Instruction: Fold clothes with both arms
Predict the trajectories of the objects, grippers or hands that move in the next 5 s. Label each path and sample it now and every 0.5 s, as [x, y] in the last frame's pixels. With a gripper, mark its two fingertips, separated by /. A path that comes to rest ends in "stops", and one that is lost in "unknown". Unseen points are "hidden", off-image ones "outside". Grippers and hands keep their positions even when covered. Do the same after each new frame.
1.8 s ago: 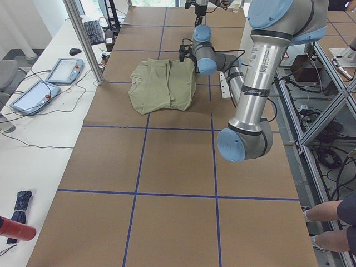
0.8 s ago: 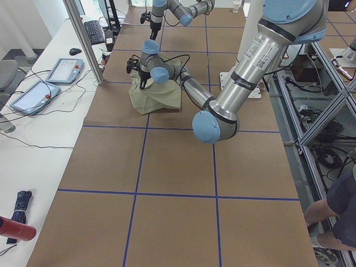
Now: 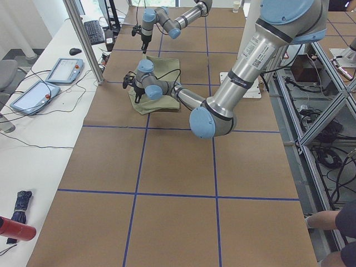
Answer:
olive green shirt: [155, 85] [155, 85] [155, 85] [155, 85] [155, 85] [155, 85] [155, 85] [155, 87] [155, 88] [149, 94] [145, 99]
robot's left gripper: [138, 104]/[138, 103] [138, 104]/[139, 103] [142, 103]/[147, 93] [158, 108]/[162, 96] [170, 108]/[171, 99] [173, 109]/[173, 101] [174, 109]/[174, 102] [175, 107]/[175, 106] [164, 115]/[164, 114] [134, 126]/[134, 126] [108, 125]/[108, 125]
robot's right gripper: [144, 54]/[144, 54] [144, 55]/[145, 54] [140, 53]/[143, 47] stops

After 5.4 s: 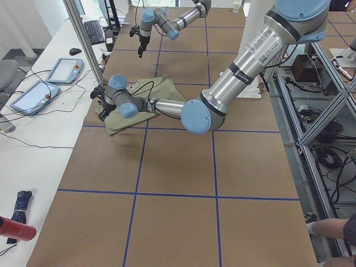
olive green shirt: [142, 102] [142, 102] [142, 102] [142, 102] [142, 102] [142, 102] [149, 97] [165, 88] [168, 87] stops
robot's left gripper: [103, 120]/[107, 115] [106, 119]/[114, 108] stops
robot's right gripper: [140, 58]/[144, 52] [148, 70]/[155, 66] [155, 78]/[161, 74] [158, 79]/[162, 76] [159, 79]/[161, 77] [160, 78]/[160, 78] [172, 68]/[172, 68] [192, 64]/[192, 64] [200, 68]/[200, 67] [193, 67]/[195, 63] [189, 71]/[189, 63]

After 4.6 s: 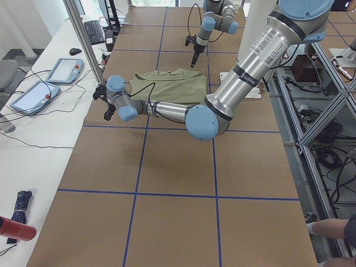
robot's right gripper: [192, 67]/[194, 63] [189, 71]/[189, 63] [198, 74]/[194, 68] [199, 76]/[196, 72] [197, 74]/[196, 74] [195, 70]/[195, 70] [201, 70]/[201, 69] [195, 71]/[194, 65] [175, 73]/[174, 65] [169, 76]/[169, 68] [169, 76]/[168, 67]

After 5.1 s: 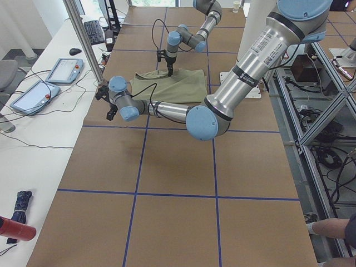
robot's left gripper: [112, 119]/[120, 108] [114, 118]/[121, 107] [122, 111]/[128, 99] [151, 101]/[154, 89] [180, 96]/[180, 83] [195, 99]/[192, 86] [204, 102]/[200, 90] [209, 103]/[205, 91] stops
robot's right gripper: [168, 75]/[167, 66] [163, 65]/[161, 56] [159, 62]/[159, 55] [166, 59]/[168, 54] [178, 57]/[182, 54] [180, 58]/[185, 56] stops

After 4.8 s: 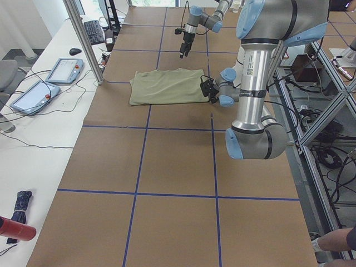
robot's left gripper: [208, 101]/[204, 90] [208, 101]/[204, 90] [208, 101]/[204, 91] [208, 101]/[204, 91] [208, 101]/[204, 91] [205, 96]/[205, 94] [204, 94]/[204, 94] [204, 93]/[204, 93] stops
robot's right gripper: [181, 59]/[185, 57] [181, 59]/[185, 57] [181, 59]/[185, 57] [181, 59]/[185, 57] [181, 59]/[185, 57] [181, 59]/[185, 57] [185, 62]/[191, 61] [193, 70]/[200, 67] [195, 74]/[202, 70] [195, 75]/[201, 72] [196, 76]/[200, 74]

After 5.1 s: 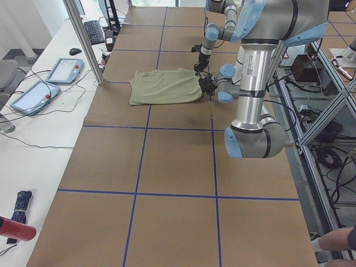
robot's left gripper: [204, 91]/[203, 91] [205, 88]/[204, 88] [207, 75]/[207, 75] [204, 67]/[204, 67] [178, 75]/[178, 74] [159, 88]/[159, 88] [154, 96]/[154, 96] [153, 96]/[153, 95] [153, 95]/[153, 94] [147, 98]/[149, 89] [142, 100]/[146, 89]
robot's right gripper: [196, 76]/[199, 74] [197, 73]/[197, 73] [199, 58]/[199, 58] [197, 51]/[197, 51] [179, 59]/[180, 59] [165, 69]/[166, 69] [161, 71]/[161, 71] [158, 70]/[159, 70] [157, 71]/[157, 71] [154, 72]/[159, 68] [163, 79]/[168, 73]

